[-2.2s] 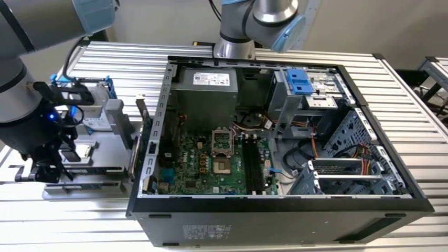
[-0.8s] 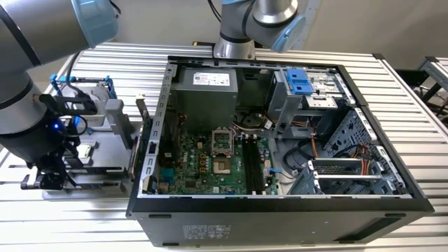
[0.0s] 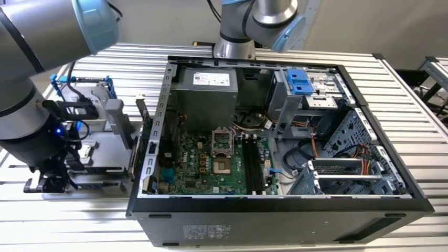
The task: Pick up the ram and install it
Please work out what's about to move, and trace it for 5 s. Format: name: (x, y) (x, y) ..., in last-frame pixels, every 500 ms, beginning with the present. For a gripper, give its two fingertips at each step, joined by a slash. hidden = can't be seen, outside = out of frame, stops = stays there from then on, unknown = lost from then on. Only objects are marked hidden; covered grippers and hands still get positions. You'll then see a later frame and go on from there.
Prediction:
gripper: (79, 157)/(64, 197) (79, 159)/(64, 200) (80, 161)/(65, 202) (80, 162)/(65, 203) (80, 163)/(66, 204) (80, 163)/(65, 204) (79, 163)/(65, 204) (79, 164)/(65, 204) (79, 164)/(65, 204) (79, 164)/(65, 204) (75, 186)/(75, 186)

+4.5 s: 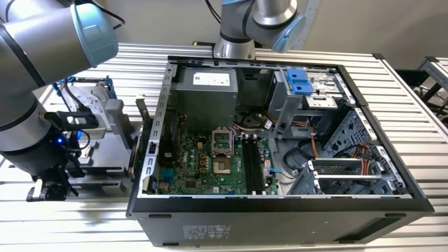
gripper: (79, 164)/(65, 204) (75, 186)/(75, 186) (75, 186)/(75, 186) (75, 186)/(75, 186) (75, 186)/(75, 186) (75, 186)/(75, 186) (74, 185)/(74, 185) (73, 184)/(73, 184) (73, 183)/(73, 183) stops

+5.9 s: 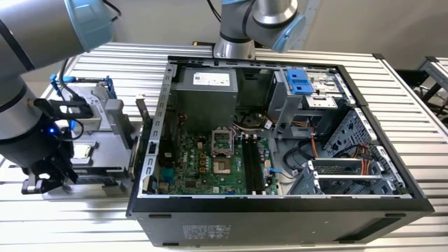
RAM stick: (78, 180) (77, 179) (76, 179) (75, 177) (74, 176) (73, 175) (72, 173) (71, 172) (70, 171) stops
gripper: (70, 180)/(70, 180) (69, 179)/(69, 179) (68, 178)/(68, 178) (67, 177)/(67, 177) (66, 175)/(66, 175) (65, 174)/(65, 174) (63, 173)/(63, 173) (62, 171)/(62, 171) (61, 169)/(61, 169) (60, 168)/(60, 168) (58, 167)/(58, 167)

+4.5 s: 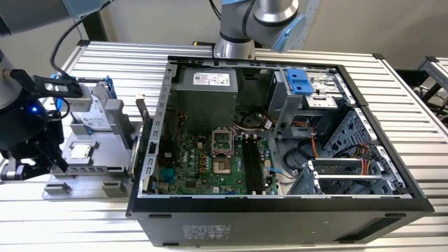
RAM stick: (69, 169) (68, 169) (67, 168) (66, 167) (66, 166) (65, 165) (64, 164) (63, 162) (61, 159) (58, 155) (56, 151)
gripper: (60, 168)/(60, 168) (58, 167)/(58, 167) (57, 166)/(57, 166) (57, 165)/(57, 165) (56, 164)/(56, 164) (55, 163)/(55, 163) (54, 162)/(54, 162) (52, 159)/(52, 159) (49, 156)/(49, 156) (46, 152)/(46, 152) (42, 148)/(42, 148)

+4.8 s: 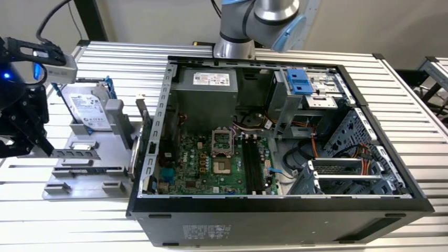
RAM stick: (57, 153) (54, 148) (51, 144) (47, 140) (44, 136) (41, 132) (38, 129) (35, 127) stops
gripper: (44, 150)/(44, 150) (40, 145)/(40, 145) (36, 141)/(36, 141) (33, 137)/(33, 137) (30, 133)/(30, 133) (26, 129)/(26, 129) (23, 126)/(23, 126) (20, 122)/(20, 122) stops

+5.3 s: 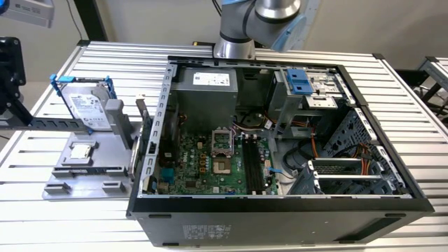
RAM stick: (37, 124) (44, 124) (51, 124) (59, 124) (67, 124) (79, 124) (91, 124) (102, 124) (114, 124) (126, 124) (138, 124)
gripper: (23, 120)/(23, 120) (30, 120)/(30, 120) (40, 120)/(40, 120) (48, 120)/(48, 120) (57, 120)/(57, 120) (68, 120)/(68, 120) (80, 120)/(80, 120) (94, 120)/(94, 120) (107, 120)/(107, 120) (119, 120)/(119, 120) (131, 120)/(131, 120)

